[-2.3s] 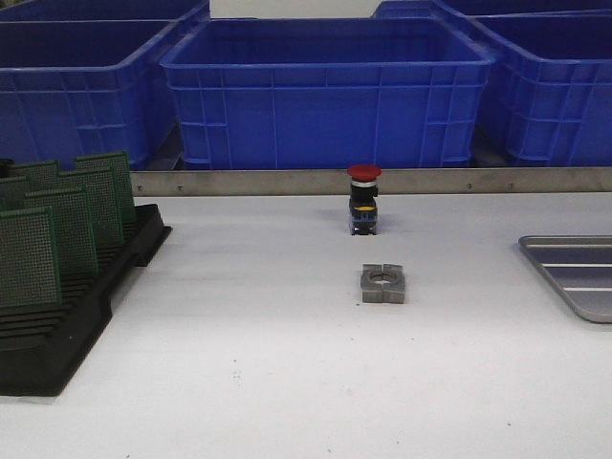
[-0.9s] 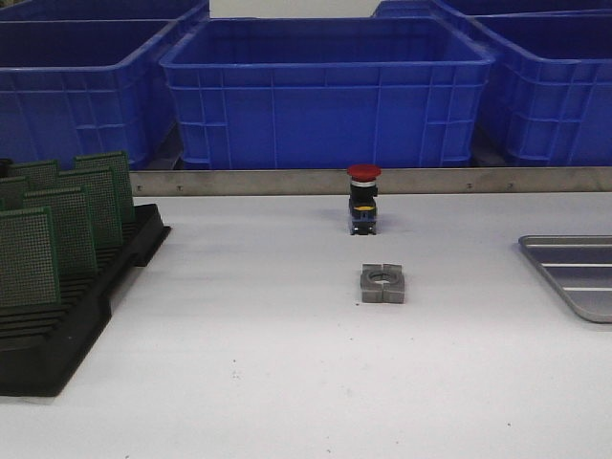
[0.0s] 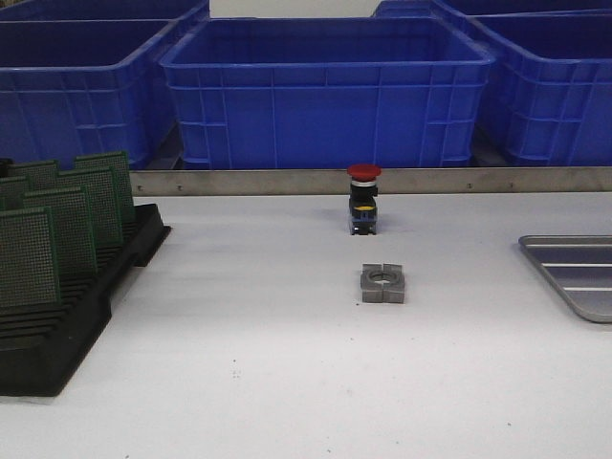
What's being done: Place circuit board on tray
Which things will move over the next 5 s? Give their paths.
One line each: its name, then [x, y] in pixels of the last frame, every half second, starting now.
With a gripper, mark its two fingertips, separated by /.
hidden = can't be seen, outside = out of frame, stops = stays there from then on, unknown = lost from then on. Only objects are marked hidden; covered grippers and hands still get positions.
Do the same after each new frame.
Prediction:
green perforated circuit board: [25, 259] [25, 259] [25, 259] [25, 259] [25, 259] [25, 259] [23, 253] [26, 190] [170, 66] [301, 52] [353, 54]
robot's left gripper: outside outside outside outside [1, 216]/outside [5, 239]/outside outside outside [119, 32]/[118, 32] [297, 11]/[297, 11] [313, 45]/[313, 46]

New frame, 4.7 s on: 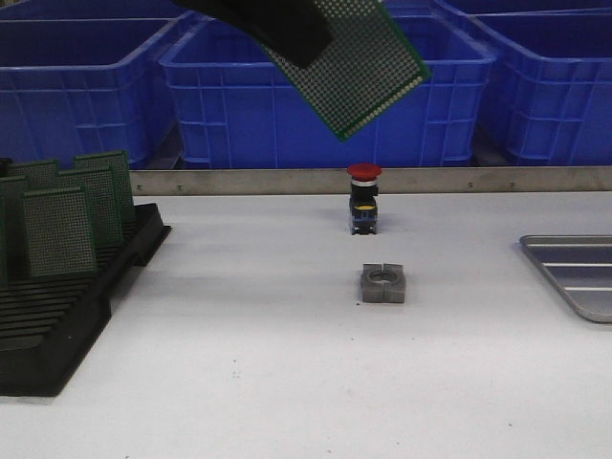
green perforated circuit board: [348, 58] [353, 54] [353, 54] [353, 54] [353, 54] [351, 56] [374, 53] [452, 110] [542, 181] [596, 231] [594, 253]
robot's left gripper: [309, 47]/[309, 48] [313, 44]/[313, 45] [314, 44]/[314, 45] [314, 44]/[314, 45] [314, 44]/[314, 45] [314, 43]/[314, 44] [317, 34]/[311, 54] stops
robot's right gripper: outside outside outside [544, 43]/[569, 54] [403, 55]/[419, 59] [363, 67]/[364, 67] [367, 65]/[368, 65] [604, 60]/[605, 60] outside [608, 246]/[609, 246] outside

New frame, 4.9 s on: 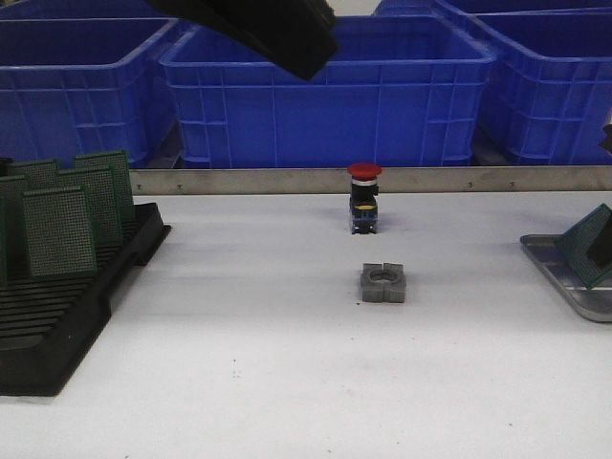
green perforated circuit board: [596, 246] [589, 276] stops
green perforated circuit board: [59, 232] [59, 232] [59, 232] [59, 232] [59, 232] [59, 232] [59, 232] [55, 234] [81, 197] [189, 104] [314, 89]
robot's left gripper: [318, 32]/[312, 55] [318, 32]/[312, 55] [318, 32]/[312, 55] [218, 0]/[200, 16] [41, 85]/[7, 114] [43, 170]/[8, 199] [54, 205]/[23, 236] [47, 230]/[33, 244] [53, 205]/[52, 205] [123, 81]/[123, 82] [335, 101]/[335, 101]
robot's right gripper: [610, 256]/[610, 257] [599, 247]/outside outside stops

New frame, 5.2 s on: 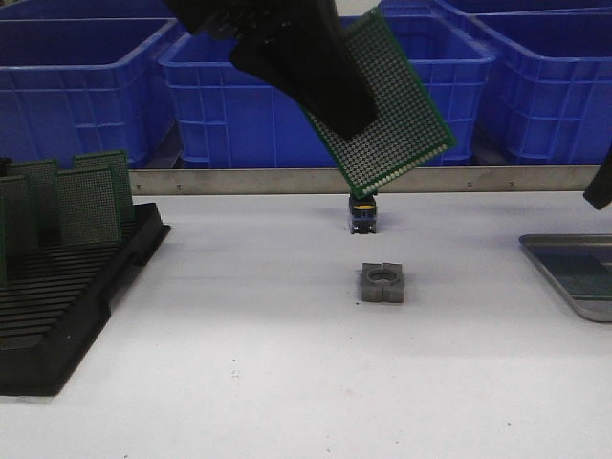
green perforated circuit board: [369, 103] [368, 104] [367, 104] [367, 104] [367, 105] [367, 106] [367, 108] [414, 115] [545, 101] [610, 156] [610, 227]
robot's left gripper: [353, 119]/[353, 120] [353, 122]/[353, 122] [353, 122]/[353, 122] [353, 123]/[353, 123] [354, 122]/[353, 123] [354, 122]/[353, 123] [356, 125]/[356, 126] [362, 115]/[349, 136] stops
robot's right gripper: [610, 199]/outside [541, 112]/[558, 129] [534, 55]/[539, 67] [461, 76]/[458, 86] [420, 100]/[416, 107] [403, 109]/[402, 113] [404, 114]/[404, 114] [416, 115]/[416, 116] [587, 99]/[587, 99] outside outside

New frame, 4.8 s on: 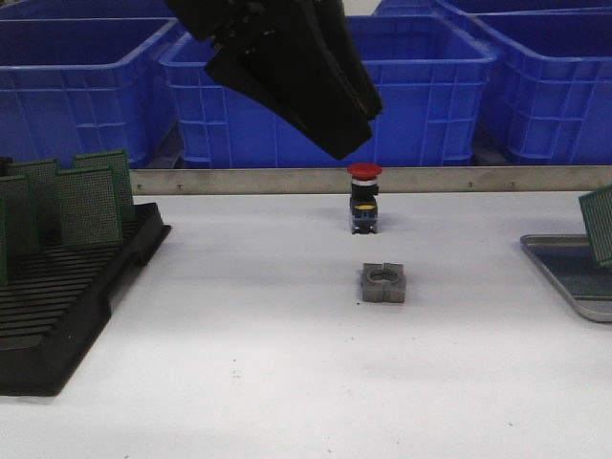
green perforated circuit board: [610, 224] [610, 232] [605, 244] [585, 271] stops
robot's left gripper: [363, 115]/[349, 136] [363, 115]/[349, 136] [363, 115]/[349, 136] [363, 115]/[349, 136] [363, 115]/[349, 136] [308, 30]/[321, 39] outside outside outside outside outside
robot's right gripper: outside outside outside outside outside [610, 92]/outside outside outside outside outside outside

